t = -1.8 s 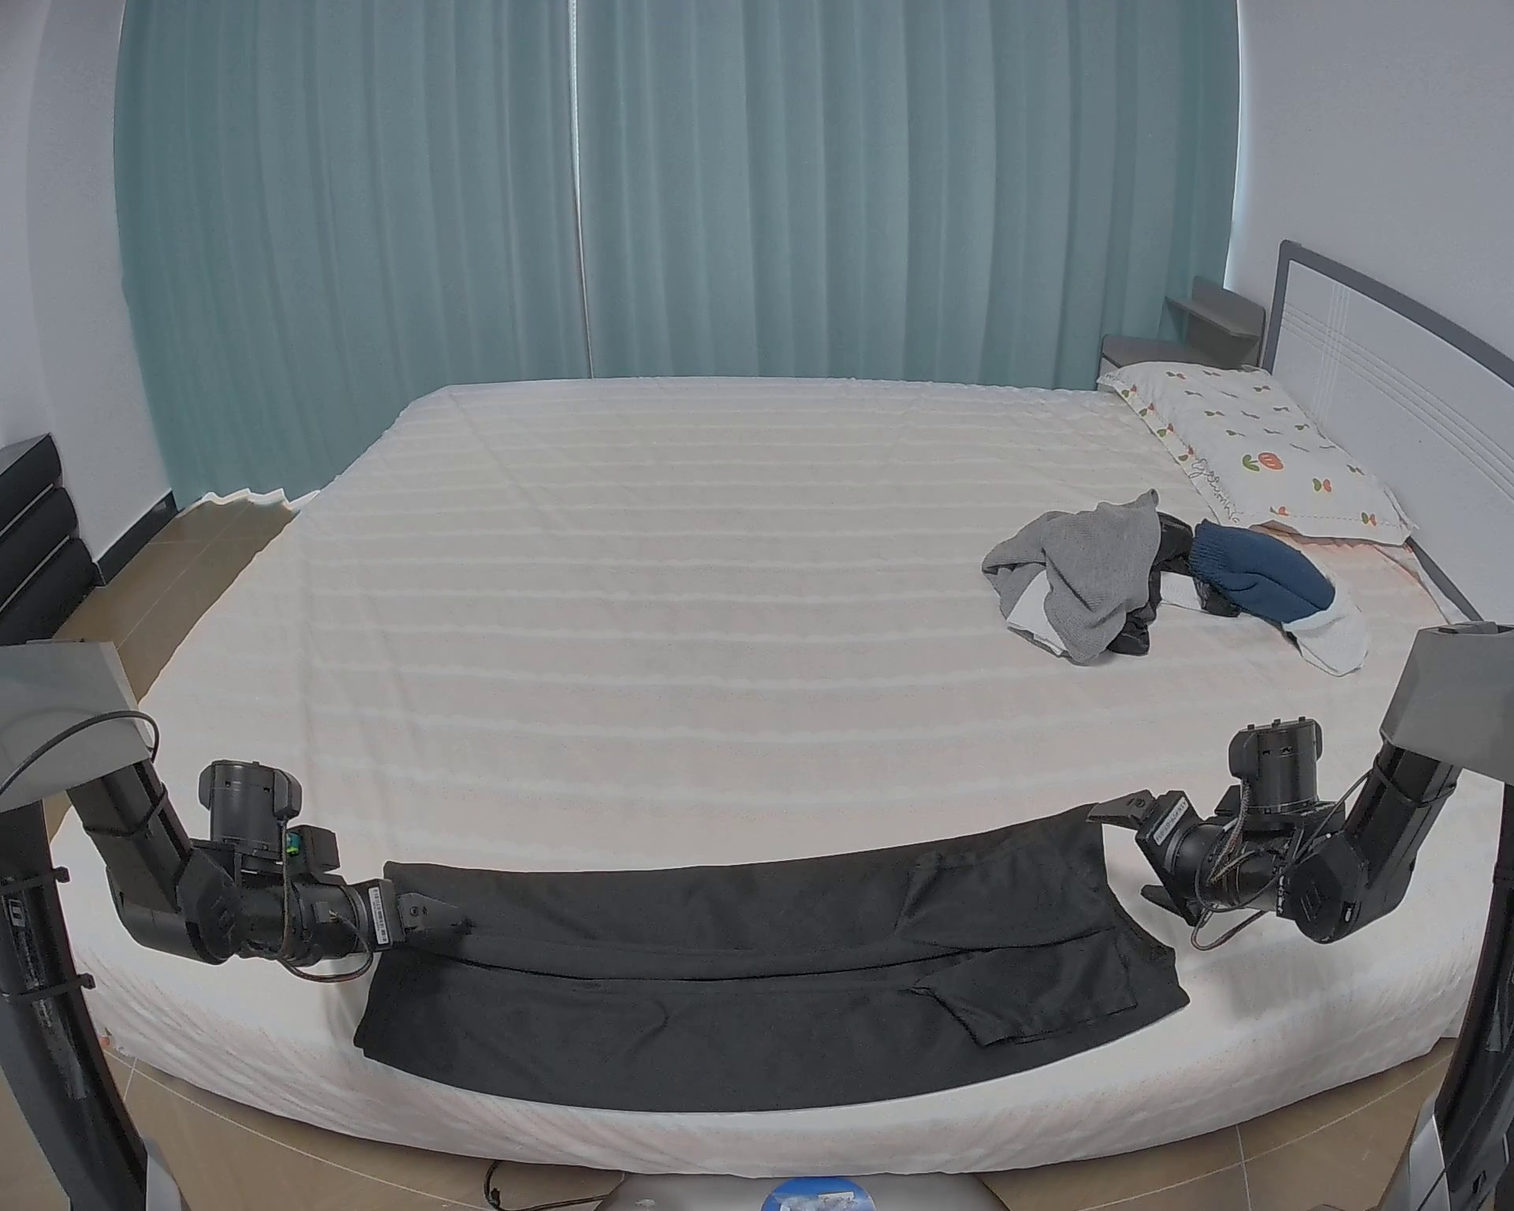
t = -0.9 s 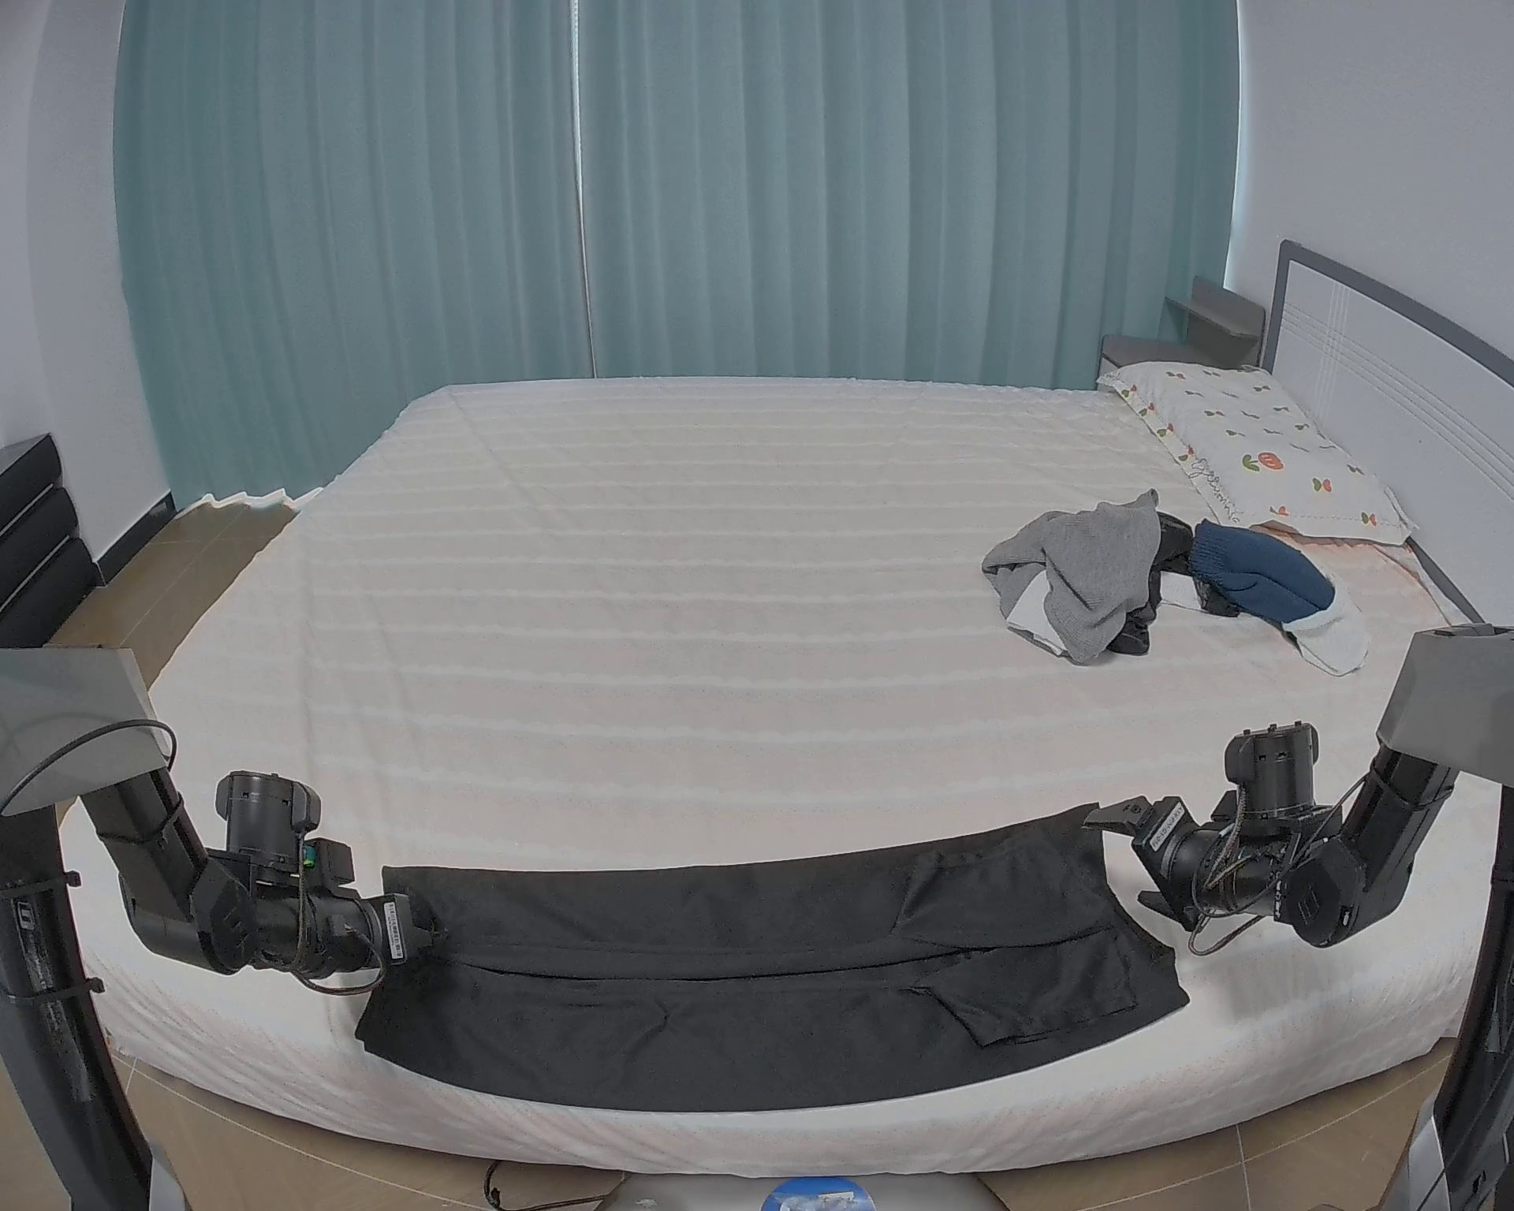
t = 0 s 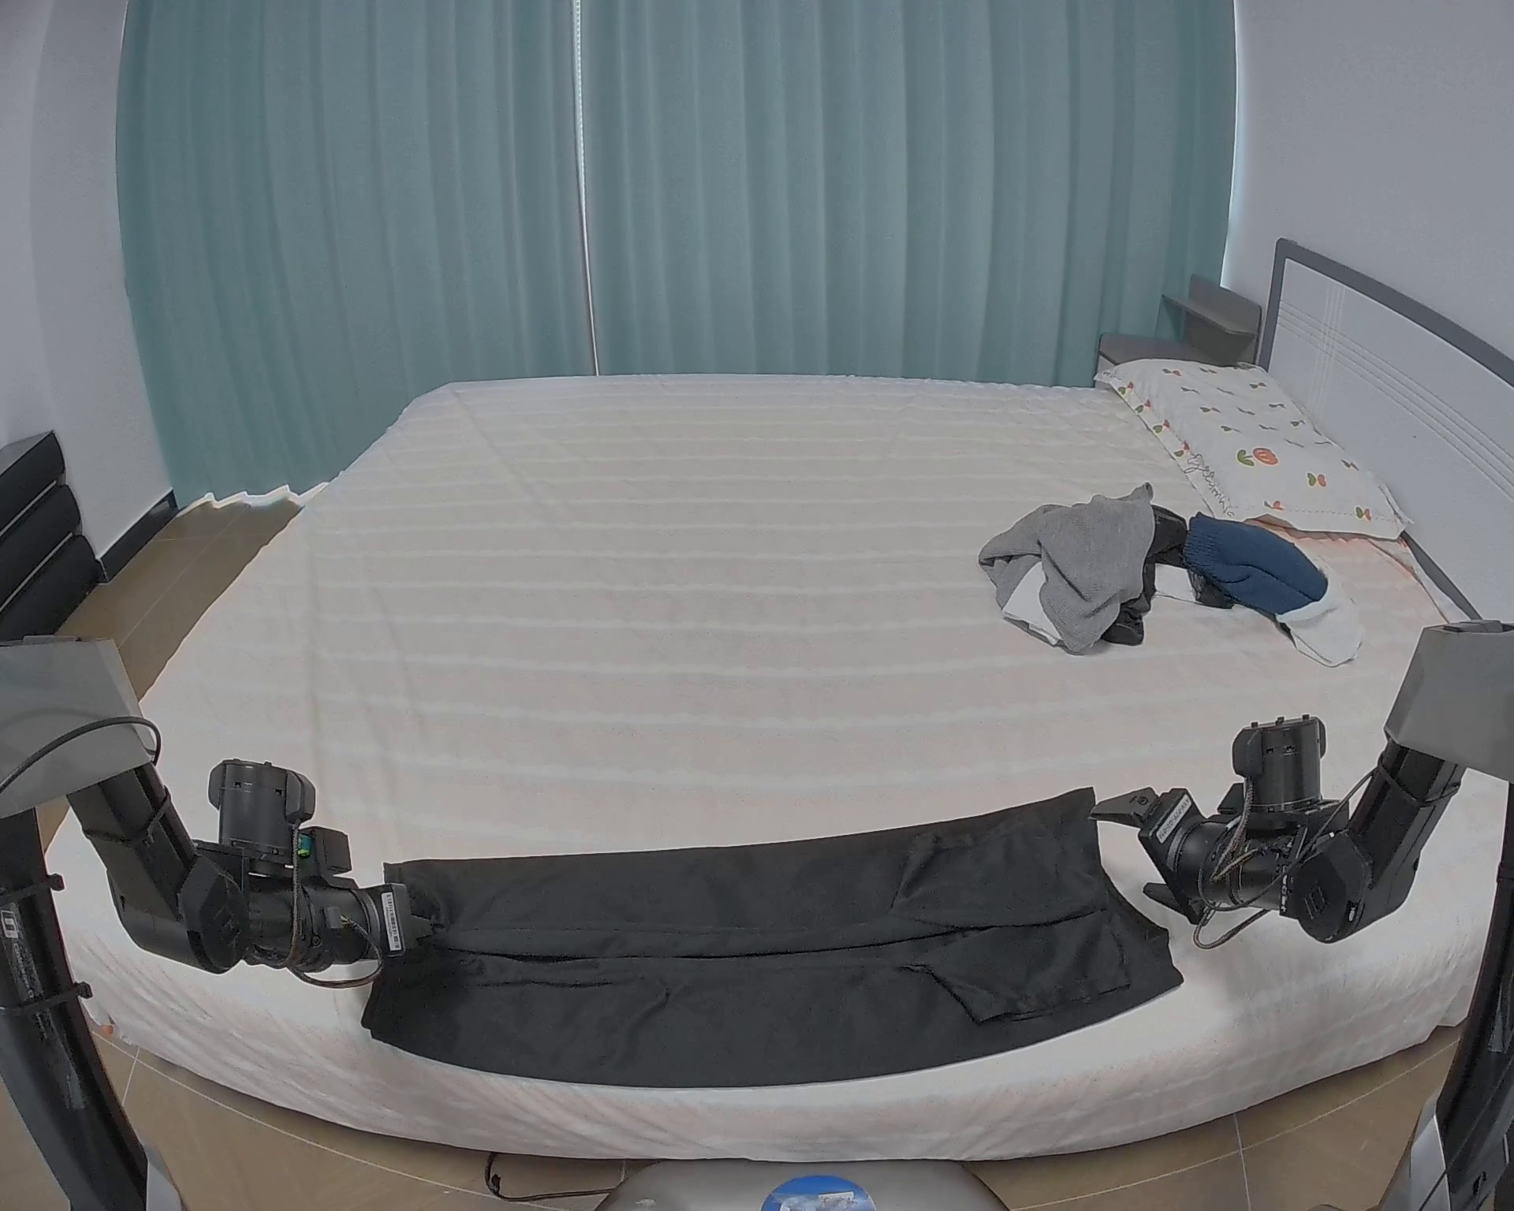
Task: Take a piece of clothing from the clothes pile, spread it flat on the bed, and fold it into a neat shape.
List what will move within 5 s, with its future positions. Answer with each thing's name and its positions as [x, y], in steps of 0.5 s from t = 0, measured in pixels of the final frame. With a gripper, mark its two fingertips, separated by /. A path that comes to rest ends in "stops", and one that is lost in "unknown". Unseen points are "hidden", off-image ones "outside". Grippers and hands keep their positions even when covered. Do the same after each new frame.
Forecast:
black trousers: [771, 953] [774, 937] [761, 932] [721, 930] [669, 927] [604, 927] [586, 937] [594, 939] [602, 941] [675, 947] [757, 954]
robot's left gripper: [422, 928]/[428, 927] [438, 893]/[443, 890] [449, 873]/[455, 871] [487, 848]/[493, 845] [600, 813]/[606, 809] [686, 830]/[693, 825] [688, 844]/[730, 818] [634, 863]/[739, 791] [541, 897]/[627, 810] [475, 927]/[541, 835] [465, 937]/[527, 843]
robot's right gripper: [1102, 801]/[1151, 876] [1105, 796]/[1153, 872] [1109, 793]/[1156, 869] [1114, 788]/[1160, 865] [1111, 790]/[1157, 867] [1108, 793]/[1154, 869] [1106, 795]/[1153, 871] [1105, 797]/[1152, 873] [1057, 807]/[1115, 878] [913, 871]/[1012, 912] [878, 863]/[991, 890]

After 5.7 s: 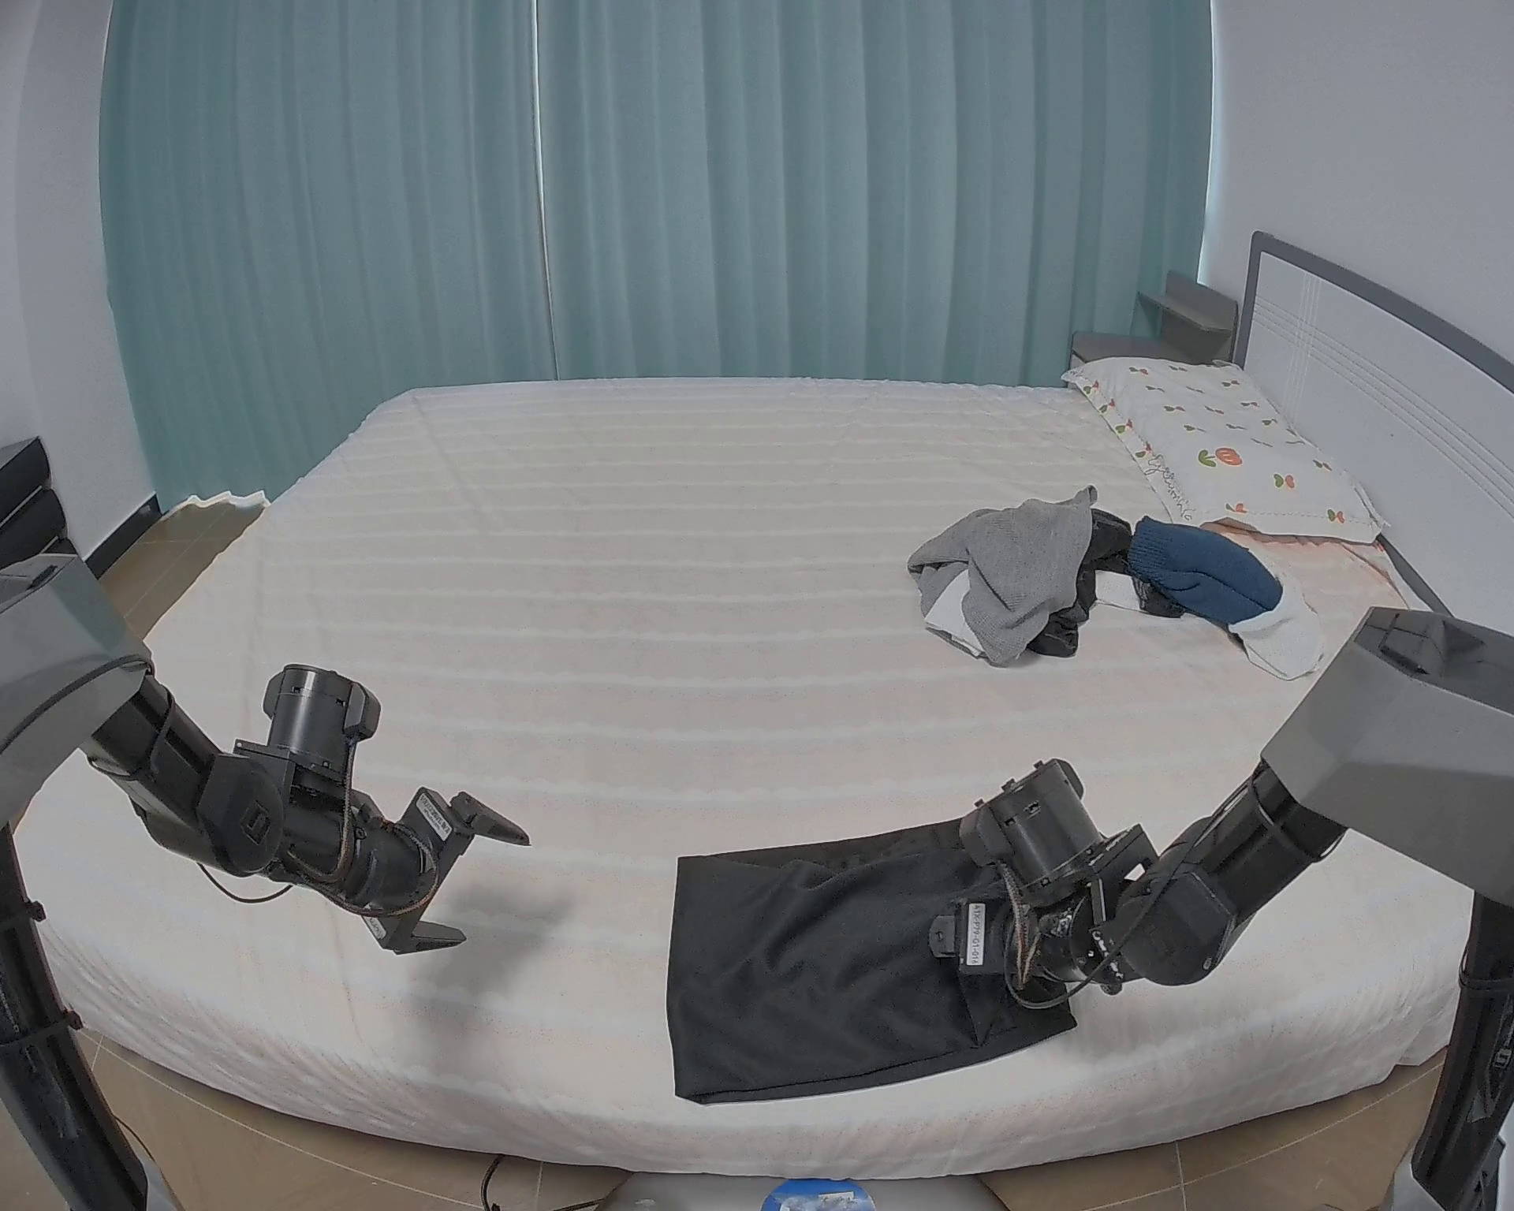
black trousers: [868, 963] [871, 962] [875, 961] [869, 960] [826, 966] [800, 973] stops
robot's left gripper: [465, 935]/[527, 843] [466, 938]/[528, 846] [467, 939]/[528, 846] [497, 946]/[563, 853] [517, 921]/[590, 836] [561, 884]/[644, 817] [610, 875]/[615, 871] [593, 878]/[598, 875] [580, 876]/[585, 873] [578, 875]/[583, 871] [537, 898]/[619, 833]
robot's right gripper: [952, 923]/[1067, 920] [1055, 978]/[1162, 976] [1103, 959]/[1197, 964] [1063, 860]/[1147, 896] [1001, 821]/[1084, 860] [946, 819]/[1029, 861] [935, 826]/[1018, 867] [971, 844]/[983, 849] [997, 803]/[1001, 806] [985, 810]/[989, 813] [968, 832]/[1044, 876]

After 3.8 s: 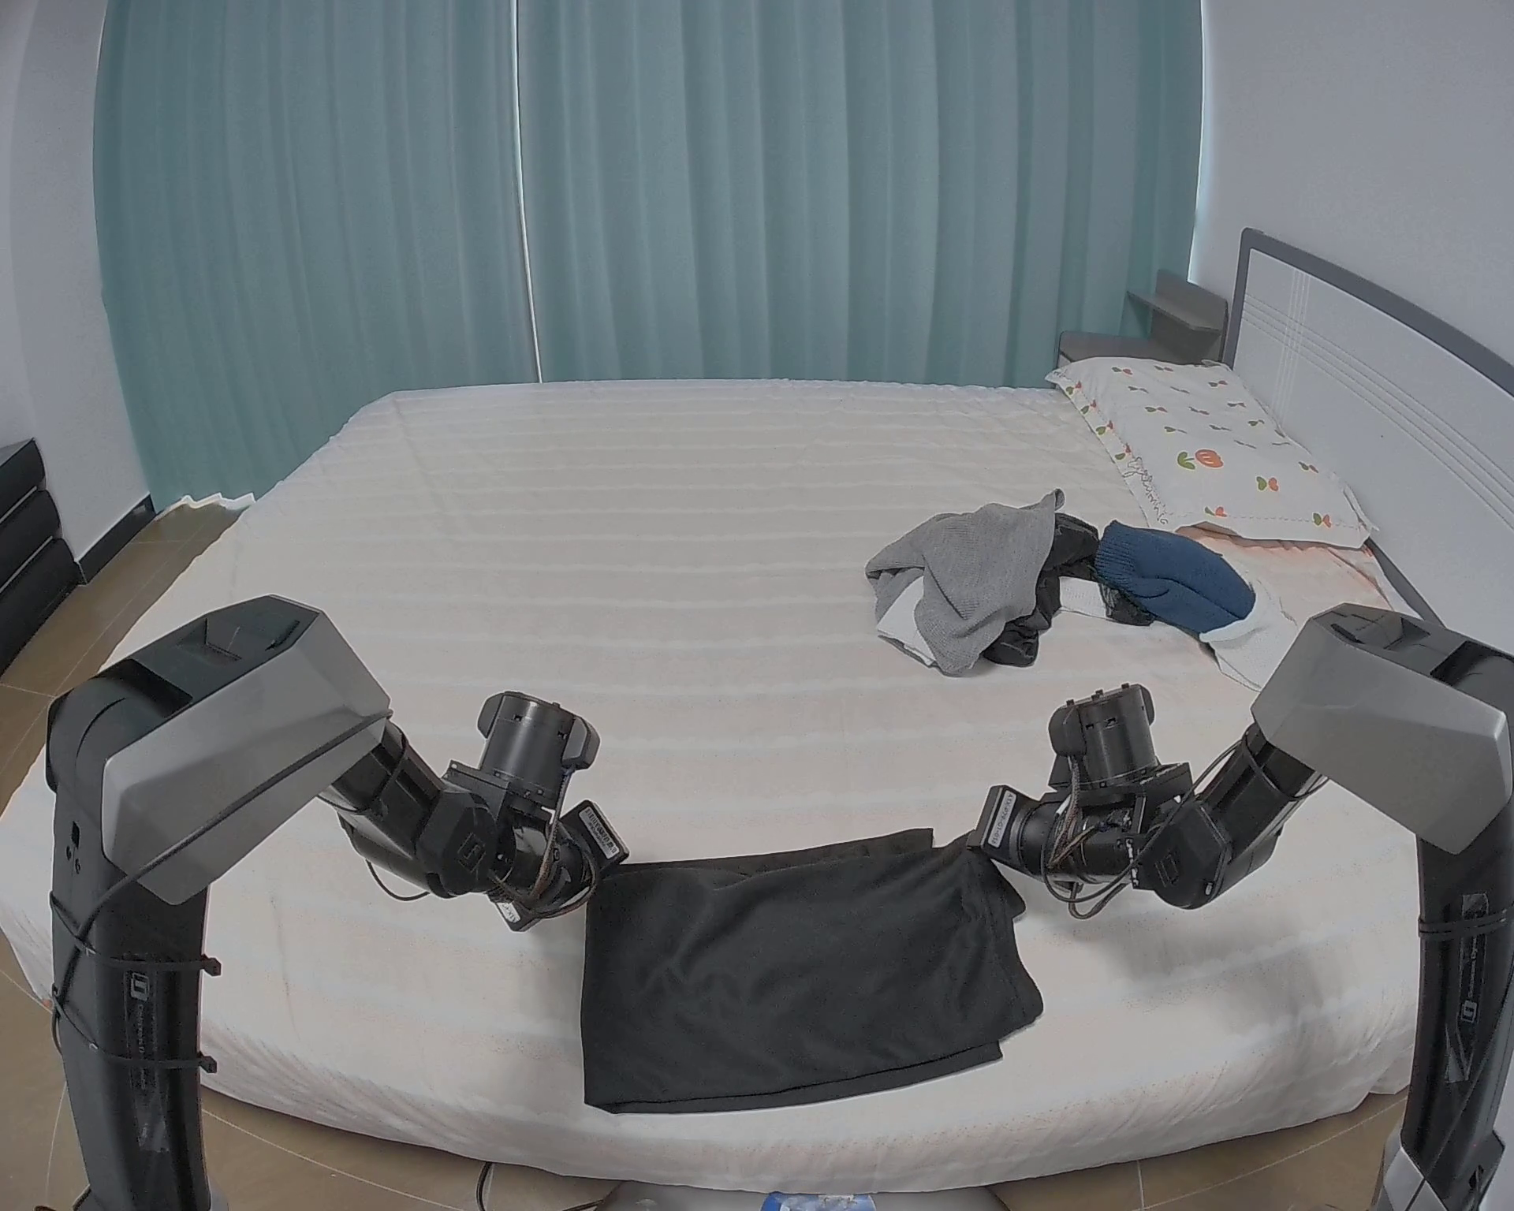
robot's left gripper: [585, 876]/[590, 873] [577, 876]/[582, 872] [556, 888]/[604, 853] [537, 895]/[615, 824] [534, 892]/[611, 820] [534, 891]/[611, 818] [535, 891]/[611, 819] [548, 905]/[629, 836] [554, 908]/[637, 842] stops
robot's right gripper: [981, 821]/[985, 823] [994, 800]/[998, 802] [954, 803]/[1023, 843] [989, 907]/[1066, 945] [1026, 964]/[1037, 969] [1053, 986]/[1057, 987] [1014, 972]/[1087, 995] [968, 853]/[1045, 889] [966, 827]/[999, 846] [991, 823]/[995, 825] [999, 806]/[1003, 809]

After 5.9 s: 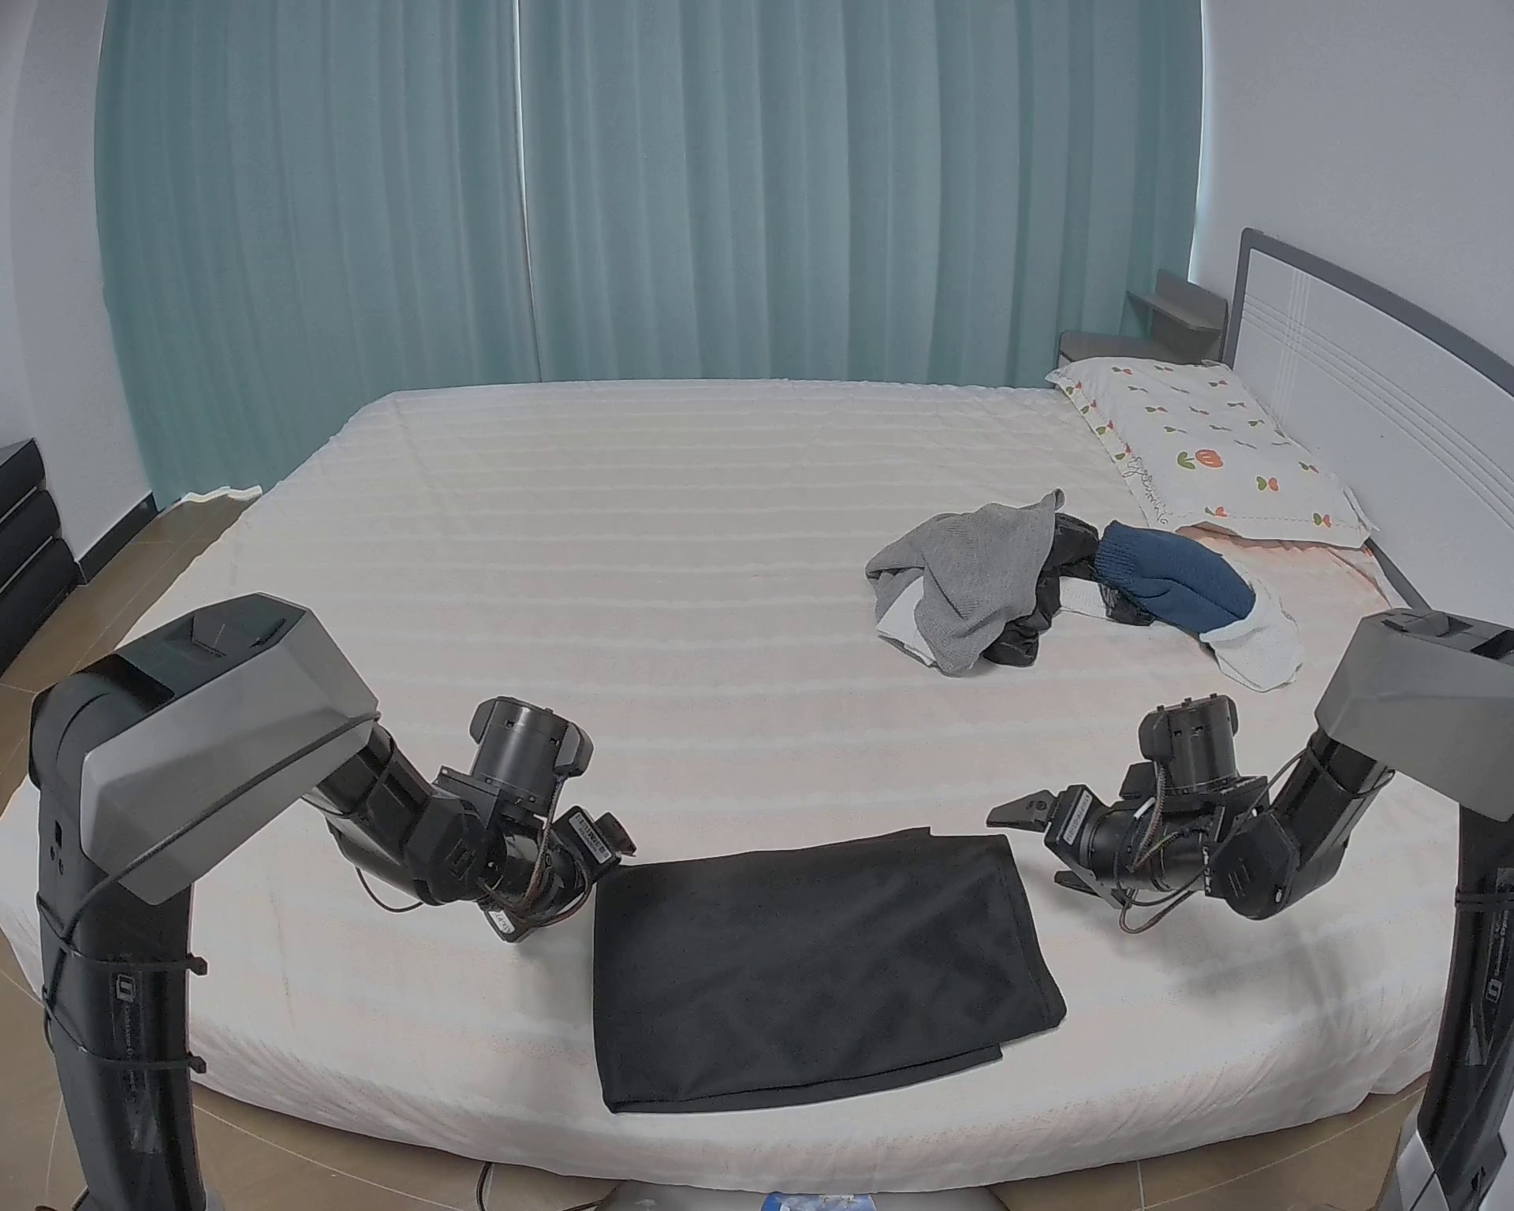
black trousers: [814, 972] [814, 946] [816, 915] [816, 915] [816, 915] [816, 915] [814, 913] [804, 911] [783, 911] [762, 911] [751, 911]
robot's left gripper: [542, 919]/[626, 852] [552, 936]/[637, 867] [578, 921]/[664, 864] [577, 935]/[669, 907] [600, 927]/[676, 905] [638, 922]/[645, 920] [624, 901]/[630, 899] [609, 888]/[615, 885] [584, 881]/[590, 878] [560, 879]/[565, 876] [553, 889]/[558, 886]
robot's right gripper: [1001, 810]/[1065, 869] [1037, 818]/[1083, 892] [1037, 837]/[1081, 913] [1035, 842]/[1079, 918] [1033, 845]/[1077, 920] [1035, 835]/[1076, 909] [1034, 845]/[1076, 918] stops

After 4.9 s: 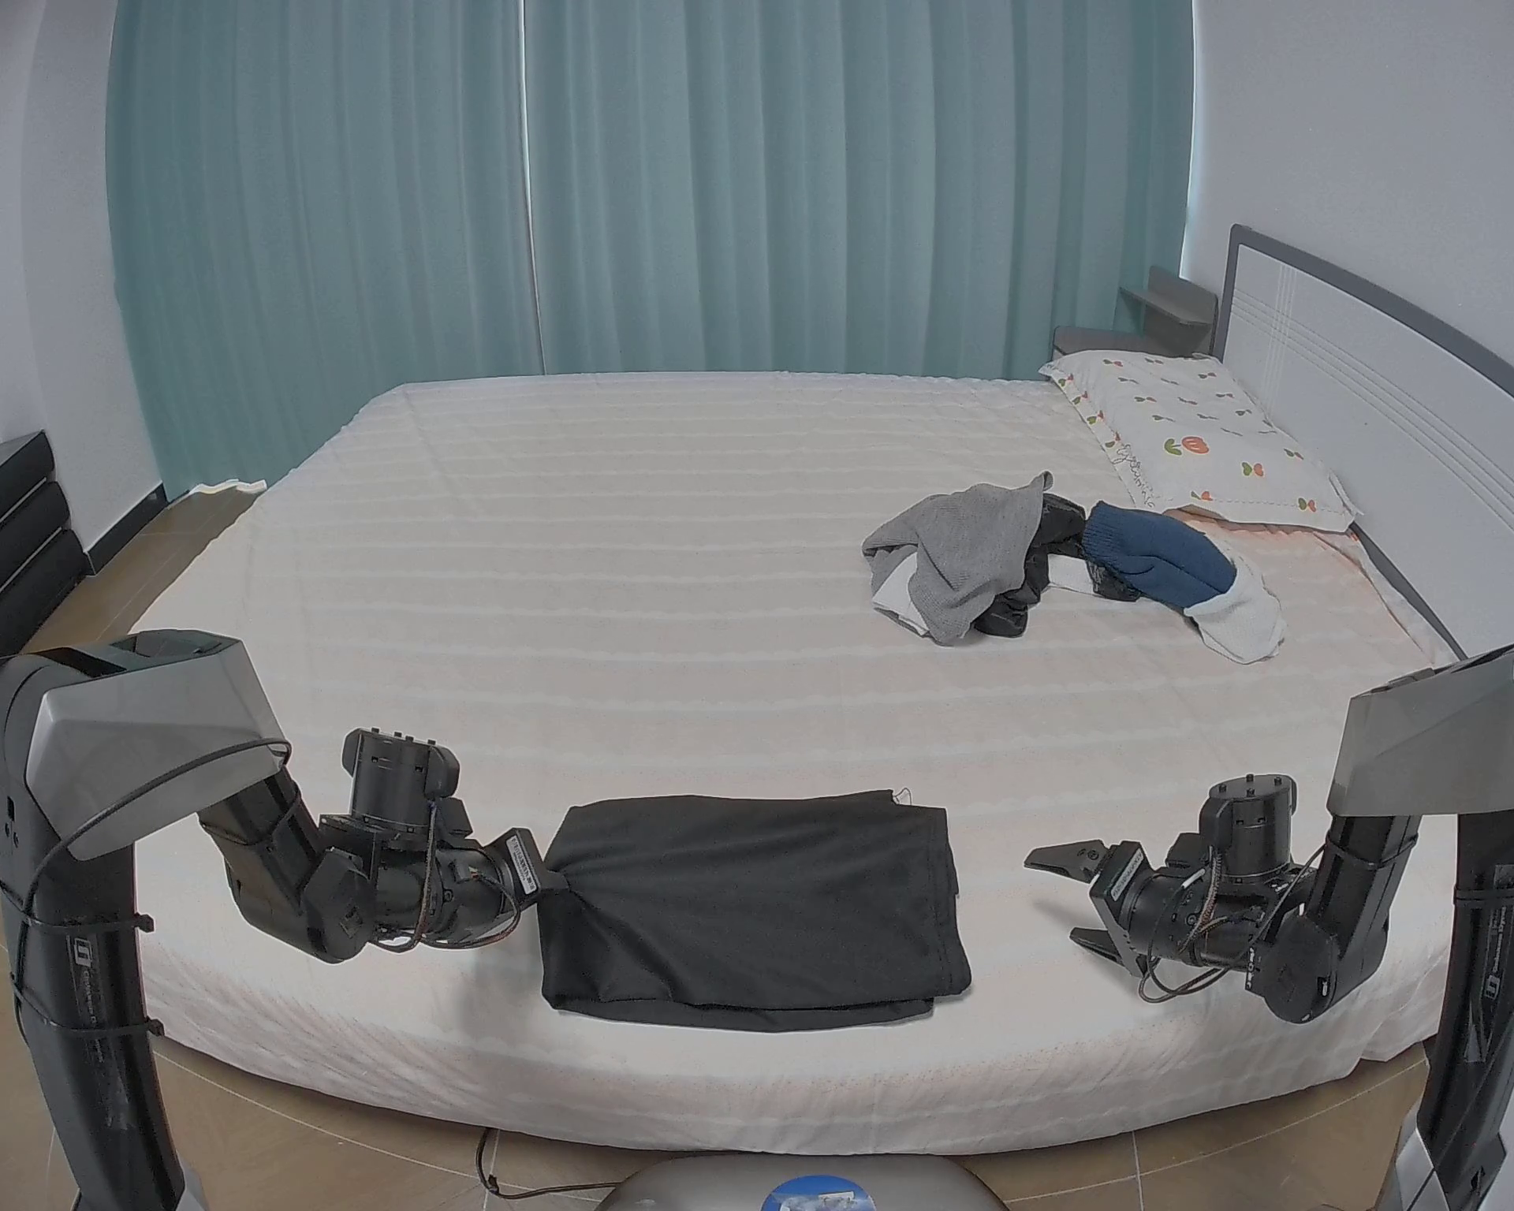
black trousers: [752, 911] [748, 914] [745, 918] [747, 924] [752, 928] [756, 931] stops
robot's left gripper: [553, 888]/[559, 885] [546, 892]/[552, 888] [544, 895]/[550, 892] [544, 895]/[550, 892] [544, 893]/[550, 889] [554, 905]/[559, 902] [540, 925]/[583, 902] [523, 935]/[603, 884] [492, 905]/[568, 848] [392, 808]/[468, 740] [215, 663]/[299, 583]
robot's right gripper: [1034, 849]/[1076, 921] [1034, 850]/[1076, 922] [1033, 850]/[1076, 922] [1033, 850]/[1075, 922] [1033, 850]/[1076, 922] [1033, 850]/[1076, 923] [1033, 850]/[1075, 922] [1033, 850]/[1075, 922] [1016, 852]/[1061, 923] [1077, 784]/[1135, 846] [1230, 683]/[1297, 723]

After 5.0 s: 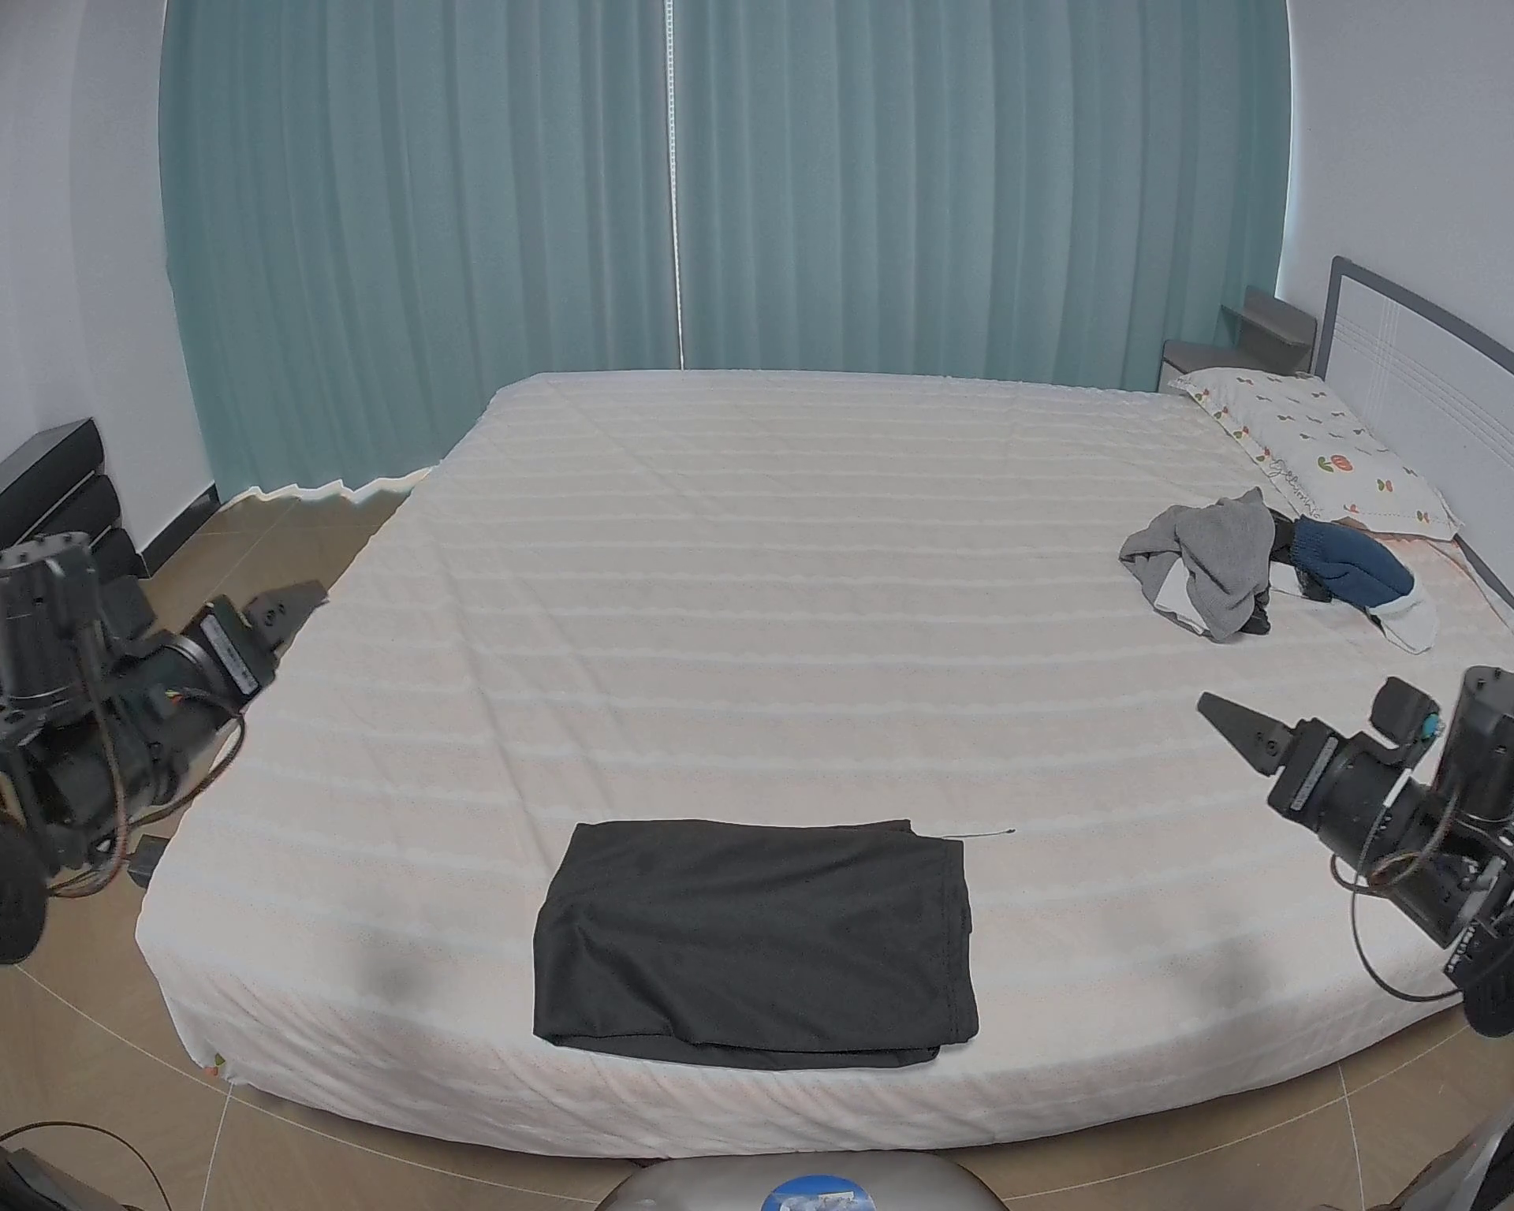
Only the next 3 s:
robot's left gripper: [215, 663]/[299, 583] [4, 643]/[76, 577] outside outside outside/[9, 942] outside/[96, 997] [76, 998]/[184, 1072]
robot's right gripper: [1230, 683]/[1297, 723] [1379, 828]/[1442, 816] [1452, 986]/outside outside [1505, 992]/outside [1458, 985]/outside [1419, 1020]/[1498, 969]

